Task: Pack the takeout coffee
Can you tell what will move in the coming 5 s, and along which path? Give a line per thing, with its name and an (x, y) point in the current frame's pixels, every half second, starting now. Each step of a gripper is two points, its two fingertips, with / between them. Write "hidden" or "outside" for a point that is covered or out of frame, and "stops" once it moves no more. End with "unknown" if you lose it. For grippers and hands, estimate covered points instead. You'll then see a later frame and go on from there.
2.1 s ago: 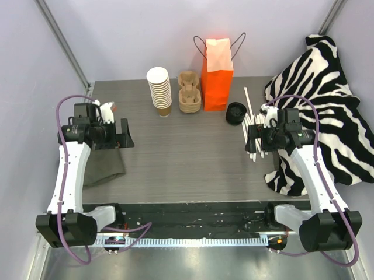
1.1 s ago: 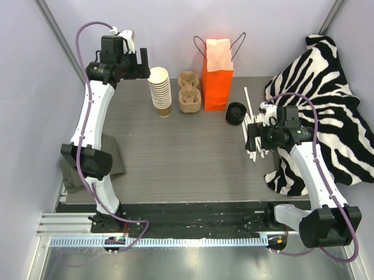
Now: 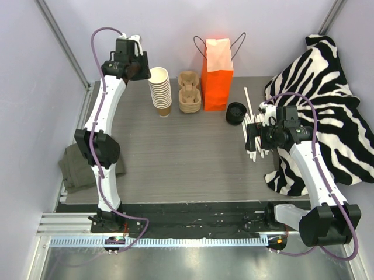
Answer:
brown paper cup: (158, 79) (158, 79) (158, 79) (159, 78) (158, 74) (157, 67) (164, 91) (190, 158) (197, 156) stops
robot's left gripper: (145, 76)/(151, 75) (148, 74)/(151, 73) (149, 74)/(150, 74) (150, 73)/(150, 73) (149, 69)/(149, 69) (146, 57)/(146, 57) (157, 83)/(157, 83) (188, 148)/(188, 148) (195, 145)/(195, 146) (195, 147)/(196, 148) (191, 133)/(204, 142)
robot's right gripper: (246, 147)/(266, 144) (246, 148)/(266, 145) (246, 148)/(265, 145) (246, 148)/(265, 145) (246, 148)/(265, 145) (246, 149)/(265, 146) (246, 144)/(266, 141) (246, 144)/(265, 141) (245, 144)/(264, 141) (245, 144)/(264, 141) (247, 136)/(266, 132)

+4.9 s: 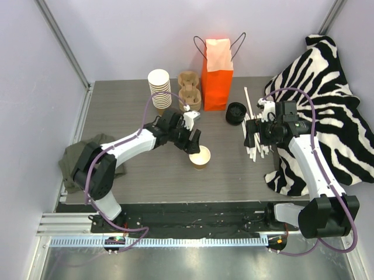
black cup lid: (237, 110) (237, 110) (237, 110) (237, 110) (237, 109) (238, 103) (236, 107) (225, 132) (216, 153) (214, 161) hidden
robot's left gripper: (190, 144)/(200, 151) (180, 113)/(195, 124) (169, 120)/(185, 130) (169, 120)/(185, 130) (170, 121)/(186, 131) (170, 123)/(186, 132) (168, 118)/(181, 135) (183, 144)/(178, 168) (206, 140)/(199, 163) (215, 154)/(209, 166) (208, 150)/(208, 155)
robot's right gripper: (245, 144)/(264, 140) (248, 113)/(265, 111) (243, 109)/(254, 110) (243, 109)/(251, 111) (245, 109)/(247, 109) (247, 108)/(247, 108) (249, 97)/(249, 97) (229, 134)/(229, 134) (218, 153)/(219, 152) (217, 157)/(217, 157) (215, 142)/(224, 136)

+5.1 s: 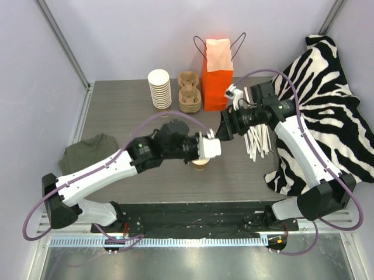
black cup lid: hidden (193, 123) (199, 126) (200, 128) (201, 128) (201, 129) (203, 129) (202, 143) (201, 153) stops
robot's left gripper: (207, 147)/(207, 152) (193, 123)/(196, 123) (198, 127)/(200, 126) (200, 128)/(202, 127) (200, 129)/(202, 127) (200, 129)/(202, 128) (193, 134)/(201, 128) (152, 131)/(164, 127) (145, 132)/(157, 127) stops
robot's right gripper: (215, 139)/(226, 133) (225, 117)/(236, 115) (219, 123)/(226, 122) (213, 124)/(218, 123) (209, 124)/(214, 123) (208, 124)/(211, 123) (211, 124)/(211, 124) (211, 135)/(211, 135) (205, 147)/(206, 147) stops

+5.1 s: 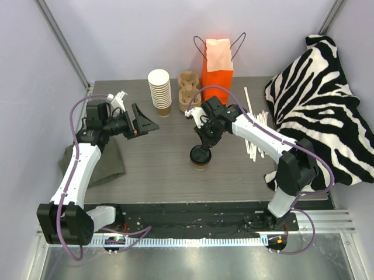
robot's left gripper: (148, 132)/(158, 126) (148, 132)/(159, 127) (177, 149)/(179, 149) (187, 153)/(188, 153) (187, 160)/(187, 160) (189, 160)/(189, 160) (188, 161)/(188, 161) (187, 164)/(187, 164) (182, 159)/(182, 159) (182, 170)/(182, 170) (191, 164)/(191, 164)
robot's right gripper: (205, 147)/(205, 147) (205, 147)/(205, 147) (204, 146)/(204, 146) (204, 146)/(204, 146) (203, 146)/(204, 146) (201, 148)/(206, 143) (202, 142)/(207, 139) (199, 149)/(201, 148) (198, 150)/(199, 149) (199, 154)/(200, 154) (198, 154)/(200, 154)

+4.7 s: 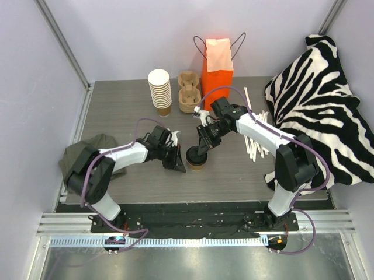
robot's left gripper: (185, 170)/(185, 170) (192, 163)/(192, 163) (190, 156)/(190, 156) (185, 151)/(185, 151) (185, 153)/(185, 153) (189, 153)/(189, 153) (196, 147)/(196, 147) (192, 161)/(192, 161) (196, 148)/(196, 149) (198, 153)/(198, 154) (196, 151)/(197, 153)

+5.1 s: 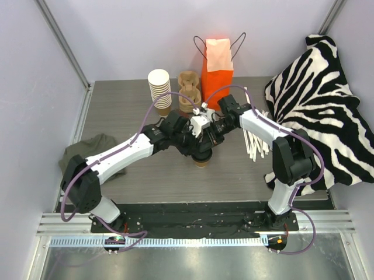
brown paper cup: (202, 155) (202, 155) (202, 155) (201, 155) (201, 155) (200, 154) (200, 154) (200, 154) (199, 154) (197, 151) (196, 148)
black cup lid: (202, 152) (202, 152) (202, 152) (201, 152) (201, 151) (200, 151) (200, 151) (200, 151) (199, 151) (197, 148) (196, 144)
robot's left gripper: (196, 150)/(197, 152) (195, 148)/(198, 149) (205, 149)/(206, 148) (204, 148)/(204, 148) (204, 148)/(204, 148) (204, 149)/(204, 149) (204, 149)/(204, 148) (203, 148)/(203, 148) (202, 146)/(203, 146) (194, 144)/(195, 144) (190, 145)/(191, 144)
robot's right gripper: (201, 150)/(202, 150) (204, 141)/(206, 141) (212, 142)/(214, 142) (211, 144)/(214, 143) (210, 144)/(211, 143) (211, 149)/(212, 149) (207, 142)/(209, 142) (208, 150)/(210, 150) (207, 149)/(209, 148) (207, 150)/(209, 149) (204, 138)/(206, 137)

